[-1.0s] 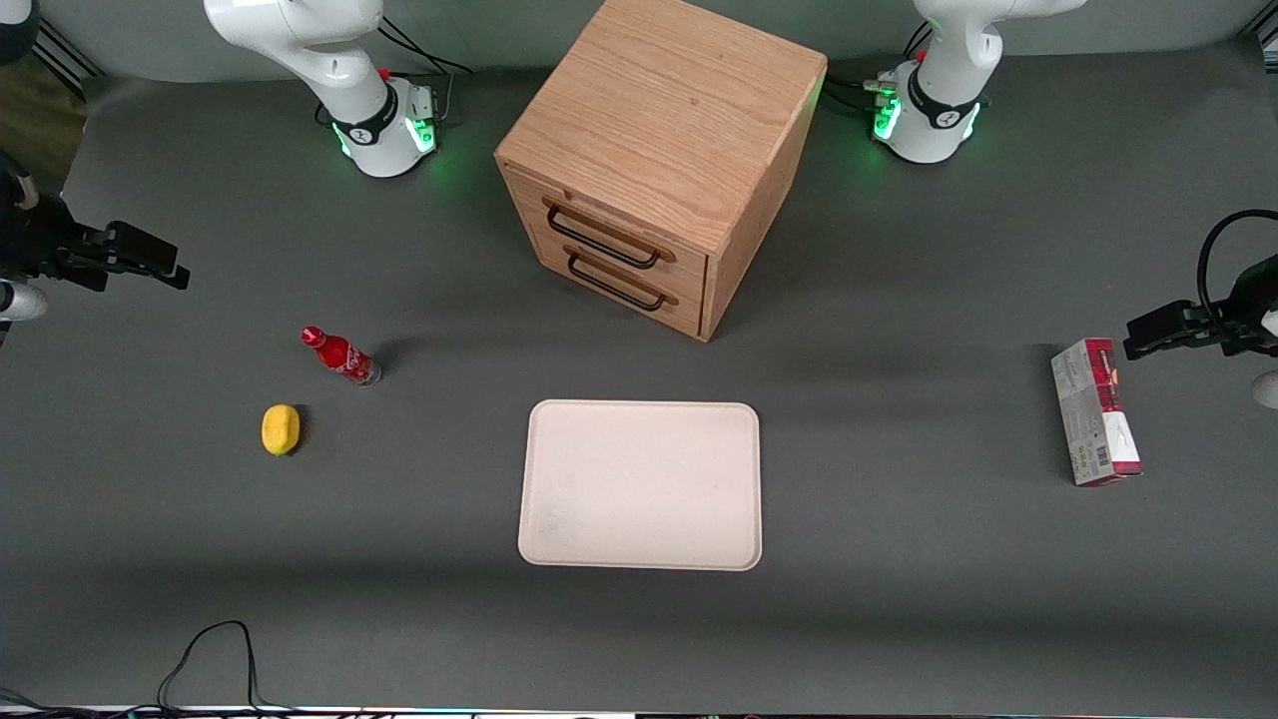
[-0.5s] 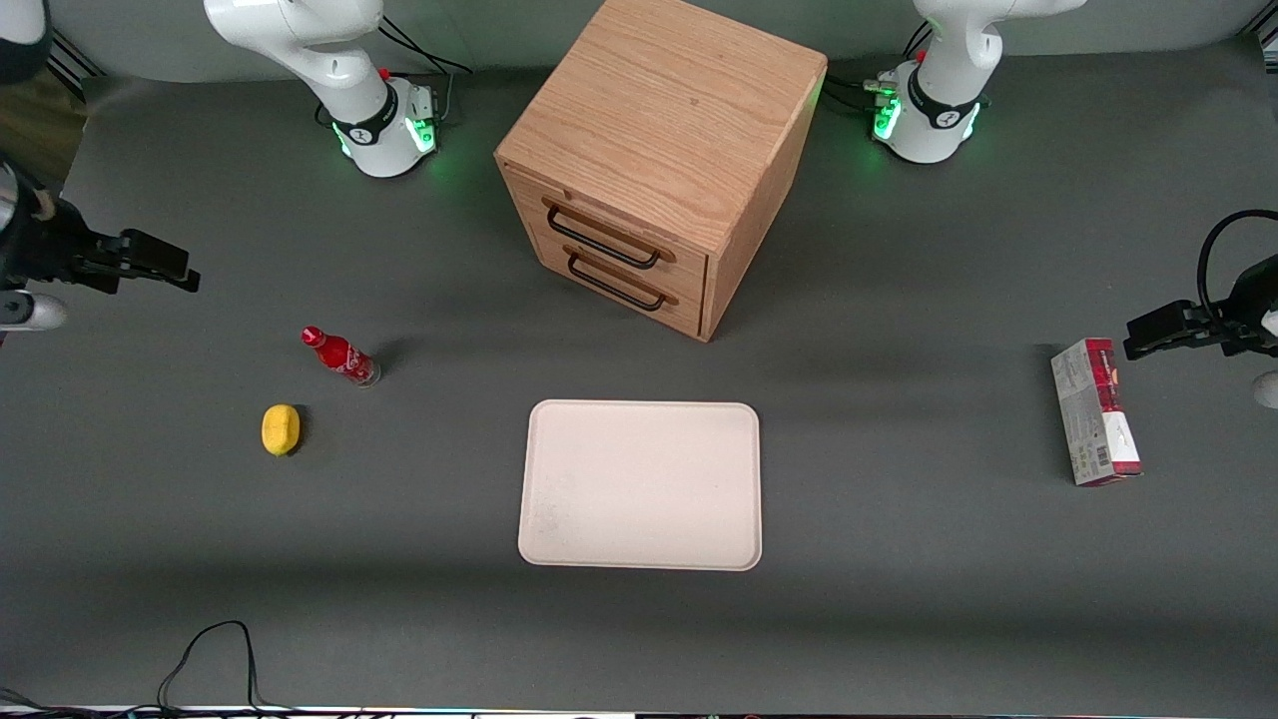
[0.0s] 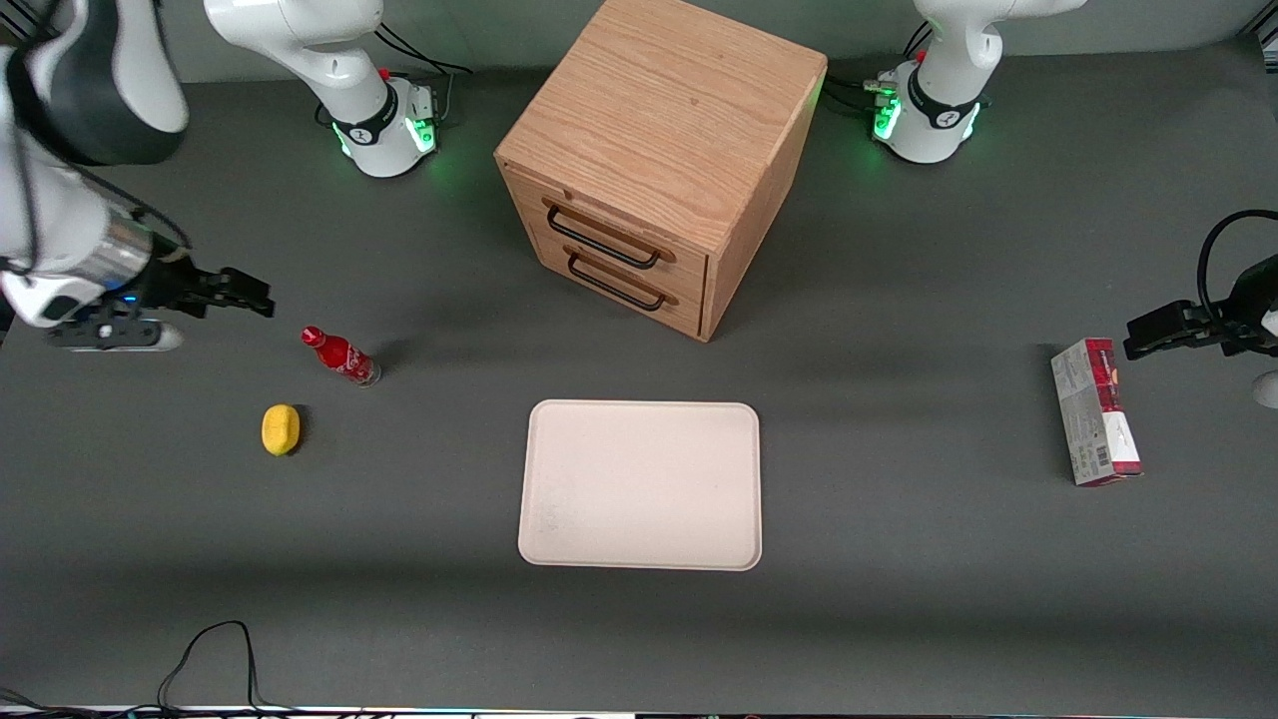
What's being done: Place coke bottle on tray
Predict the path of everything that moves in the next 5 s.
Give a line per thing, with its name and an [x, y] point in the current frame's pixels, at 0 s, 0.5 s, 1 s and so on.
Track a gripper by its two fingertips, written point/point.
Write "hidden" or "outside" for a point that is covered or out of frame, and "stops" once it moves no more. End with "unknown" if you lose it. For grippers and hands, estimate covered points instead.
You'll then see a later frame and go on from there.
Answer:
red coke bottle: [341, 355] [341, 355] [341, 355] [341, 355] [332, 362] [343, 385] [382, 425] [468, 470] [519, 495] [541, 505] [543, 505]
gripper: [209, 311]/[271, 310] [283, 328]/[336, 328] [298, 345]/[350, 345] [318, 348]/[346, 348] [313, 350]/[338, 350] [290, 369]/[322, 366] [325, 416]/[360, 409] [443, 464]/[476, 453] [511, 505]/[540, 492] [523, 512]/[551, 499] [527, 506]/[557, 494]

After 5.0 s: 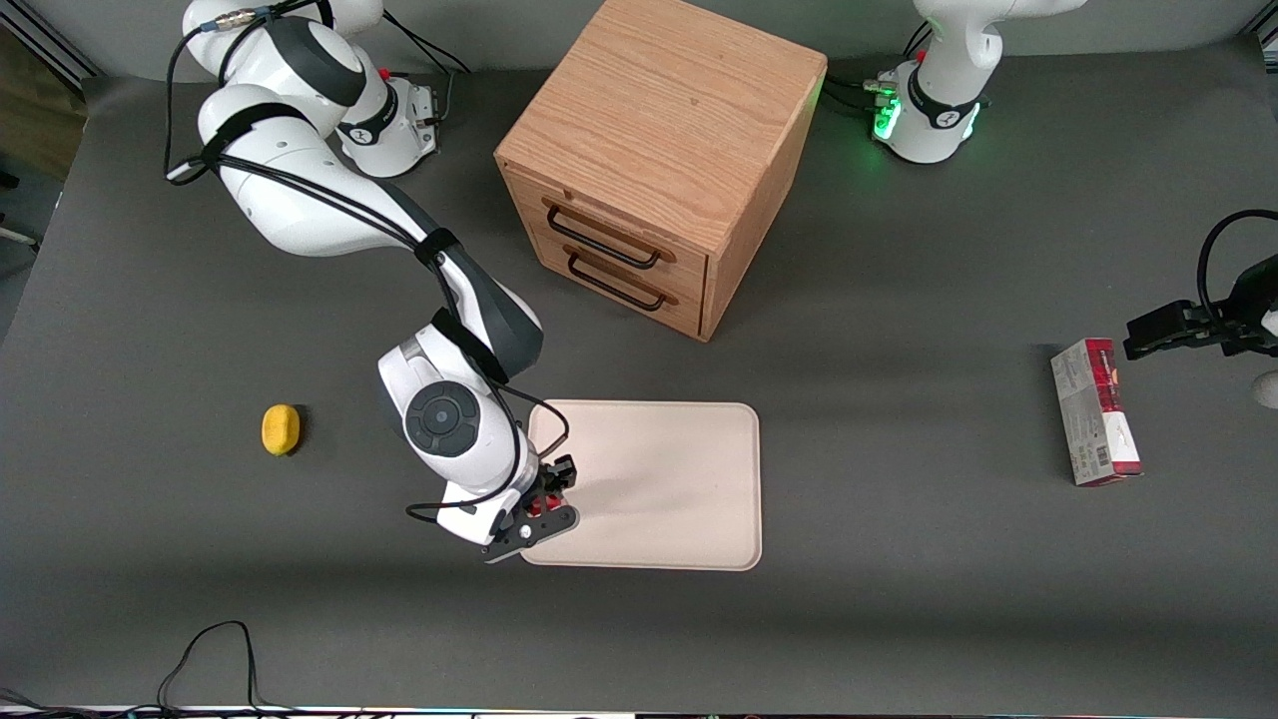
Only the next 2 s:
gripper: [527, 506]/[558, 494] [506, 521]/[565, 498] [359, 465]/[428, 456] [204, 324]/[272, 327] unknown

